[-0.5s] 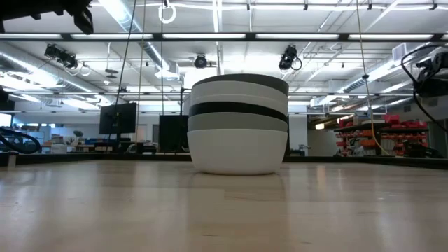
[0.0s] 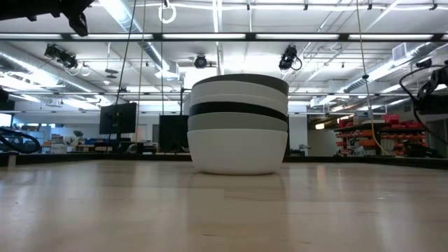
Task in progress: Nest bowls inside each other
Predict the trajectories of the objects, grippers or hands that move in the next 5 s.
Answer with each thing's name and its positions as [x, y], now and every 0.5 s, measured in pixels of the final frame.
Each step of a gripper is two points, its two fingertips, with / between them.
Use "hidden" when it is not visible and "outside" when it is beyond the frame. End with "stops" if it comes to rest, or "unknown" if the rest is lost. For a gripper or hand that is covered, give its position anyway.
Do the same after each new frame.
left gripper: outside outside outside [112, 8]/[113, 12] [113, 10]/[115, 15] [115, 14]/[117, 19] [118, 22]/[119, 27] [119, 27]/[120, 32] [124, 46]/[125, 50] [126, 68]/[126, 72] [126, 69]/[126, 73]
right gripper: outside outside outside outside outside outside outside [358, 22]/[356, 26] [350, 49]/[349, 53] [344, 61]/[344, 65] [343, 64]/[342, 68]

